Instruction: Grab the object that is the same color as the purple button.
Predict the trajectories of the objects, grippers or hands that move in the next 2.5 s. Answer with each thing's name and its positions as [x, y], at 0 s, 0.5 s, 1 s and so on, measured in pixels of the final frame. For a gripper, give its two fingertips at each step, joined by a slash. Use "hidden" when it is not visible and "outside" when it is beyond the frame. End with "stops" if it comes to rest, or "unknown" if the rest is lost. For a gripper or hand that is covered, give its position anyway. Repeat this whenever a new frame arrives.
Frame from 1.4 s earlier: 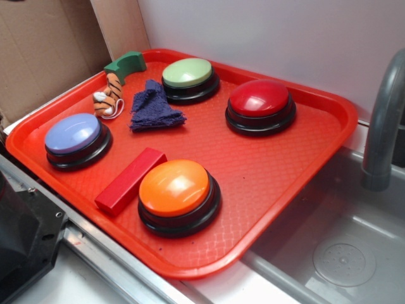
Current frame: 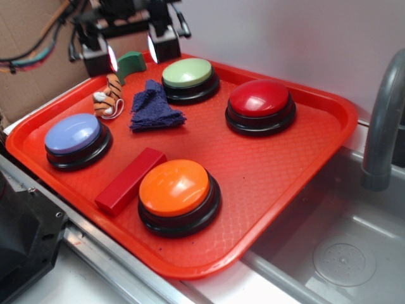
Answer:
dark purple cloth: [154, 110] [154, 110] [154, 110] [154, 110] [152, 105] [146, 93]
robot's right gripper: [111, 77]/[161, 65] [140, 116]/[181, 101] [146, 133]/[185, 114] [145, 142]/[183, 121] [153, 135]/[174, 124] [149, 117]/[161, 111]

